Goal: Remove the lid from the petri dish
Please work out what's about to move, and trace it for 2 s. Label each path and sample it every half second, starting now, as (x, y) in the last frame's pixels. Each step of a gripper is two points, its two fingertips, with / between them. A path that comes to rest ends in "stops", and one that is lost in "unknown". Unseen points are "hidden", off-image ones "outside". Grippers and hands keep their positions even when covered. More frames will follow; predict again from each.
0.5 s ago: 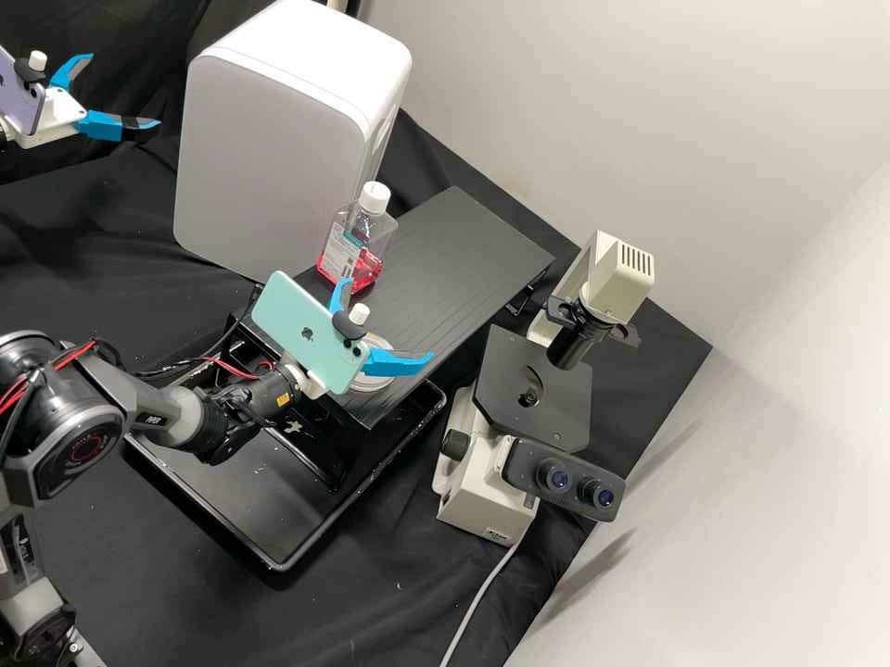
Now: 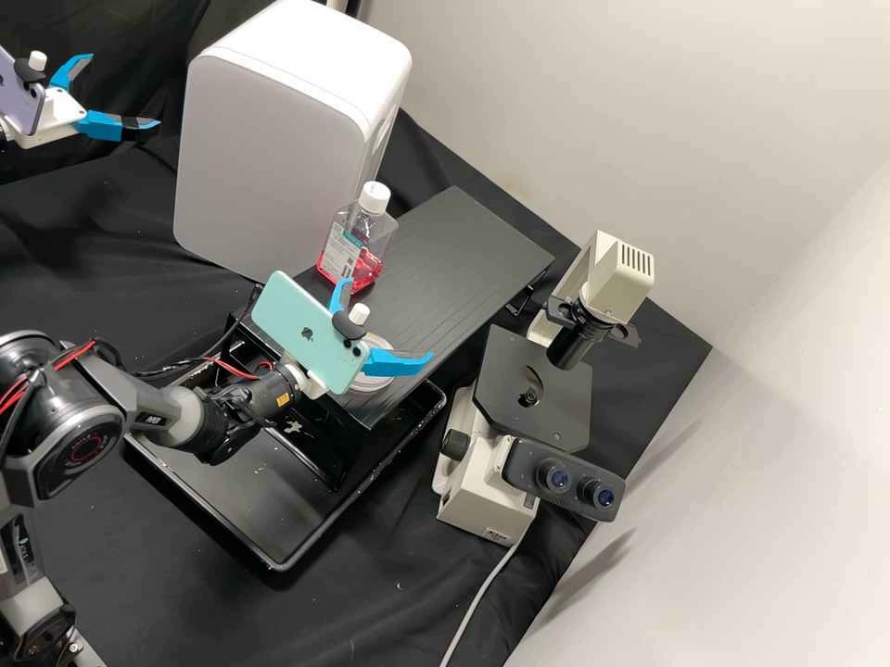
robot's left gripper: (150, 127)/(83, 64) (182, 199)/(136, 134) (170, 284)/(149, 213) (149, 344)/(153, 266) (132, 367)/(147, 286)

